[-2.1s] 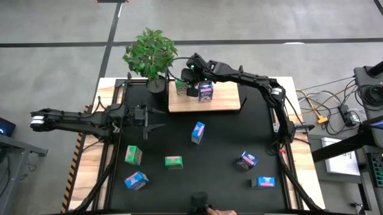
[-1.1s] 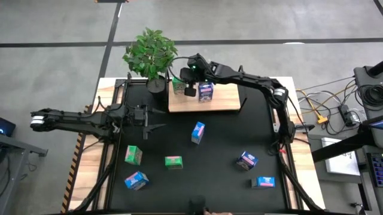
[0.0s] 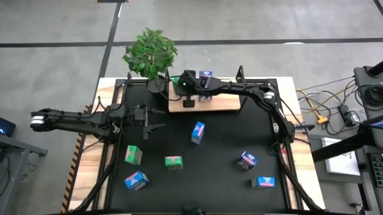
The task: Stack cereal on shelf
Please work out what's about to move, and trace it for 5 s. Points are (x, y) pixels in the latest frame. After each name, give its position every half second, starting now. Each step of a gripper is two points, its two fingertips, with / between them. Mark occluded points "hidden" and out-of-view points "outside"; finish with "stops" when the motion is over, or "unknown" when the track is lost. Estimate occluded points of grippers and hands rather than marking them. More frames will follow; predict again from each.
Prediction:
left gripper: (166, 113)/(166, 124) (166, 113)/(166, 124) (166, 113)/(166, 124) (169, 101)/(173, 110) (172, 89)/(179, 96) (172, 85)/(182, 90) (172, 83)/(182, 89) (171, 82)/(182, 88) (172, 81)/(182, 87) stops
right gripper: (181, 83)/(181, 93) (182, 82)/(182, 92) (183, 83)/(183, 93) (194, 85)/(194, 95) (204, 87)/(204, 98) stops

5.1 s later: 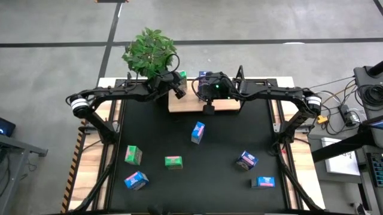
left gripper: (173, 79)/(183, 85) (173, 81)/(183, 87) (172, 83)/(182, 89) (171, 85)/(181, 91) (170, 88)/(180, 94) (168, 93)/(177, 99) (166, 97)/(174, 105) stops

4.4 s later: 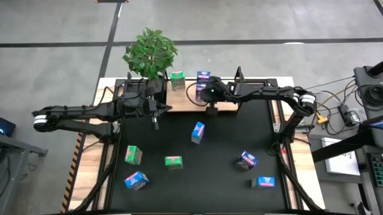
light blue cereal box: (198, 133) (198, 133) (198, 133) (198, 133) (198, 133) (198, 133) (198, 133) (198, 133) (199, 132) (203, 130) (219, 100)
right gripper: (206, 91)/(205, 99) (206, 91)/(205, 99) (206, 91)/(205, 98) (206, 90)/(205, 98) (206, 90)/(205, 97) (207, 91)/(206, 100) (206, 113)/(218, 129) (201, 122)/(211, 132) (199, 126)/(207, 133) (201, 124)/(209, 130) (220, 95)/(223, 103)

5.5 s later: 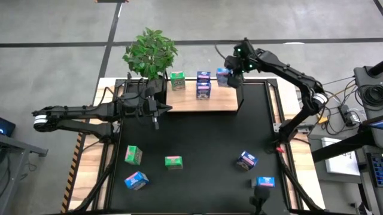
right gripper: (227, 73)/(227, 81) (229, 73)/(227, 80) (229, 74)/(226, 81) (229, 75)/(226, 82) (228, 75)/(226, 82) (227, 74)/(226, 82) (227, 75)/(225, 83) (227, 75)/(224, 84) (226, 75)/(223, 84) (225, 76)/(222, 85) (224, 79)/(222, 88)

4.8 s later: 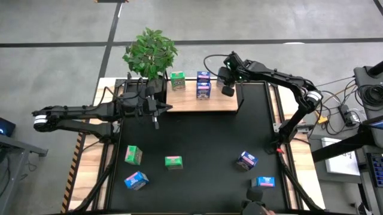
dark blue cereal box: (247, 161) (247, 161) (247, 161) (247, 161) (247, 161) (247, 161) (247, 160) (247, 160) (235, 151) (224, 142) (216, 126)
right gripper: (224, 76)/(221, 85) (225, 83)/(222, 93) (225, 90)/(223, 101) (225, 102)/(224, 113) (237, 138)/(241, 149) (242, 153)/(250, 163) (243, 156)/(250, 164) (244, 157)/(250, 164) (233, 147)/(239, 154) (222, 137)/(229, 144) (214, 121)/(219, 128)

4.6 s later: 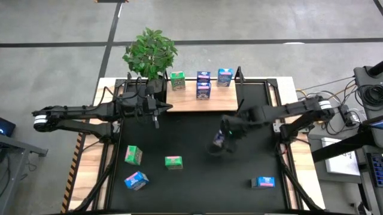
dark blue cereal box: (222, 140) (214, 123) (207, 106) (203, 98) stops
left gripper: (166, 99)/(173, 106) (166, 99)/(173, 106) (166, 99)/(173, 106) (166, 99)/(173, 106) (166, 99)/(173, 106) (166, 101)/(173, 109) (167, 113)/(174, 120) (168, 127)/(173, 134) (169, 145)/(168, 154) (172, 153)/(168, 164) (174, 156)/(170, 166)
right gripper: (220, 135)/(227, 142) (213, 118)/(217, 125) (206, 101)/(207, 109) (203, 94)/(203, 101) (202, 93)/(202, 101) (204, 92)/(204, 102) (209, 91)/(209, 102) (212, 98)/(212, 110) (207, 108)/(212, 117) (204, 112)/(212, 120) (204, 112)/(212, 120)

